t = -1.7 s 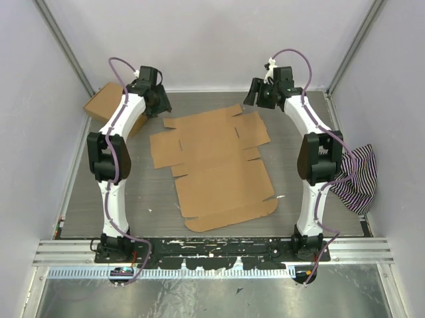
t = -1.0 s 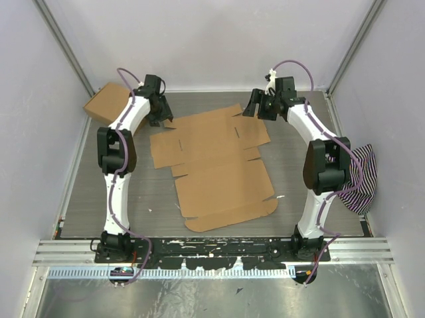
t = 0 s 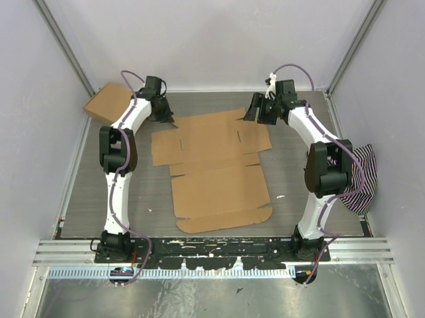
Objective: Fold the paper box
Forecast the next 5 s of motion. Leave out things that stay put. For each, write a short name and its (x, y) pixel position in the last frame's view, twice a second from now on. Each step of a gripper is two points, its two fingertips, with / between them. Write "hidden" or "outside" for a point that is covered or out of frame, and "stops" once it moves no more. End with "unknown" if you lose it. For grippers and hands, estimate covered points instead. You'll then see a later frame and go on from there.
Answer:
brown cardboard box blank: (214, 169) (215, 178) (215, 187) (215, 191) (215, 191) (214, 191) (215, 191) (215, 191) (216, 190) (219, 187) (220, 185)
robot's left gripper: (172, 121)/(172, 121) (179, 129)/(179, 129) (178, 135)/(178, 135) (177, 136)/(177, 136) (179, 133)/(181, 133) (180, 133)/(184, 132) (184, 135)/(187, 134) (186, 134)/(190, 133) (189, 134)/(192, 133) (191, 133)/(195, 132) (191, 132)/(196, 130)
robot's right gripper: (244, 119)/(257, 122) (246, 111)/(260, 114) (249, 133)/(262, 136) (246, 132)/(249, 132) (237, 122)/(241, 122) (240, 134)/(253, 134) (240, 136)/(253, 137) (229, 131)/(241, 132) (224, 134)/(235, 136) (222, 127)/(233, 129) (222, 127)/(233, 128)

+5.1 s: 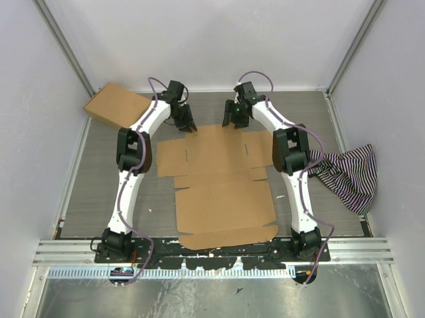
robot's left gripper: (192, 131)/(196, 130) (187, 130)/(194, 128) (163, 139)/(173, 134) (166, 182)/(176, 177) (172, 177)/(181, 173) (174, 178)/(183, 173) (184, 169)/(193, 166) (198, 174)/(207, 171) (198, 170)/(207, 168) (174, 117)/(184, 114) (175, 131)/(182, 130)
robot's right gripper: (222, 126)/(234, 128) (223, 122)/(234, 124) (243, 119)/(259, 120) (255, 175)/(271, 177) (251, 168)/(266, 170) (249, 164)/(264, 166) (241, 164)/(255, 166) (233, 172)/(247, 172) (231, 170)/(245, 171) (257, 133)/(273, 136) (255, 140)/(270, 142)

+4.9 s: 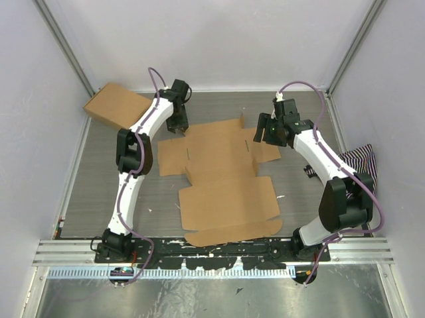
brown cardboard box blank: (223, 183) (220, 180) (217, 178) (215, 172) (214, 169) (215, 167) (215, 167) (212, 166) (218, 156) (220, 153) (217, 155)
robot's left gripper: (175, 132)/(183, 130) (179, 128)/(179, 128) (177, 125)/(177, 125) (175, 117)/(175, 117) (183, 119)/(183, 119) (182, 117)/(182, 117) (171, 114)/(185, 117) (167, 107)/(183, 110) (165, 112)/(178, 115) (170, 111)/(181, 113) (179, 116)/(179, 116)
robot's right gripper: (255, 140)/(271, 142) (254, 140)/(269, 143) (252, 134)/(268, 137) (251, 116)/(266, 116) (253, 121)/(262, 122) (256, 122)/(260, 122) (257, 119)/(257, 119) (249, 119)/(249, 118) (254, 107)/(254, 107) (254, 110)/(254, 110) (251, 113)/(252, 113)

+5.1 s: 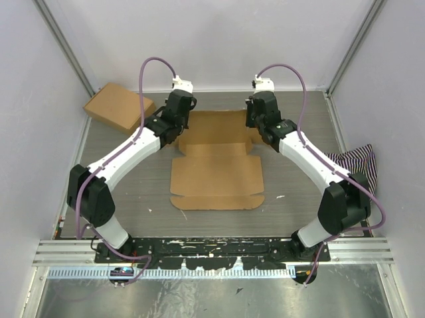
robot's left gripper: (178, 117)/(178, 117) (176, 126)/(176, 126) (176, 127)/(176, 127) (176, 127)/(176, 127) (176, 126)/(176, 126) (177, 127)/(177, 127) (178, 127)/(178, 127) (179, 127)/(179, 127) (180, 128)/(180, 128) (179, 128)/(179, 128) (178, 132)/(178, 132)
robot's right gripper: (249, 115)/(251, 115) (243, 122)/(254, 121) (287, 118)/(298, 120) (279, 124)/(286, 126) (262, 122)/(267, 122) (258, 134)/(264, 133) (247, 134)/(254, 131) (241, 132)/(249, 128) (237, 132)/(245, 128) (243, 127)/(244, 127) (244, 126)/(245, 126)

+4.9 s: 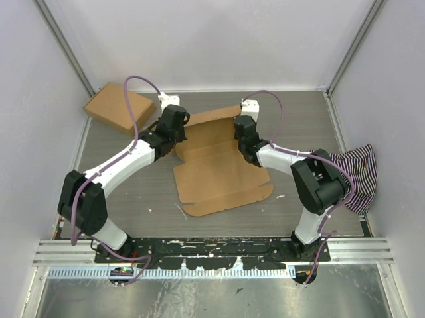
brown cardboard box blank: (215, 158) (225, 157) (230, 160) (232, 164) (232, 165) (233, 167) (235, 169) (234, 170) (230, 170) (219, 173) (213, 178)
robot's left gripper: (178, 132)/(178, 132) (159, 128)/(175, 128) (141, 126)/(154, 123) (147, 129)/(158, 127) (157, 140)/(166, 138) (174, 140)/(179, 139) (192, 146)/(198, 147) (195, 151)/(202, 152) (194, 143)/(201, 144) (187, 141)/(187, 141) (181, 148)/(184, 148)
robot's right gripper: (244, 126)/(245, 126) (260, 128)/(261, 128) (267, 135)/(268, 135) (266, 135)/(267, 135) (265, 136)/(266, 136) (264, 136)/(265, 136) (264, 136)/(265, 136) (262, 136)/(263, 136) (260, 137)/(261, 137) (254, 141)/(255, 141) (248, 146)/(249, 146)

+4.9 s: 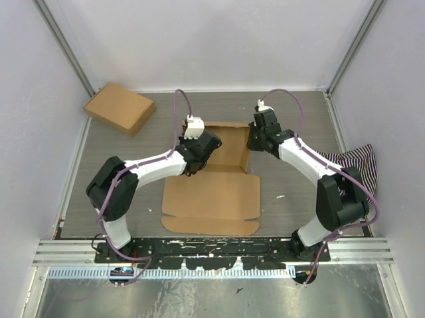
brown cardboard box blank: (213, 178) (212, 178) (212, 175) (212, 175) (213, 170) (218, 143) (231, 152) (241, 177) (242, 182) (242, 182) (228, 167)
robot's left gripper: (181, 147)/(182, 147) (175, 152)/(189, 153) (161, 144)/(177, 143) (155, 152)/(171, 151) (155, 158)/(170, 157) (156, 159)/(171, 159) (167, 159)/(182, 159) (169, 165)/(183, 165) (179, 151)/(195, 154) (198, 153)/(210, 159) (194, 155)/(194, 155)
robot's right gripper: (248, 145)/(249, 146) (248, 146)/(249, 146) (247, 134)/(257, 134) (232, 125)/(241, 122) (217, 127)/(224, 123) (239, 128)/(240, 128) (217, 189)/(237, 186) (236, 176)/(258, 177) (245, 199)/(263, 201) stops

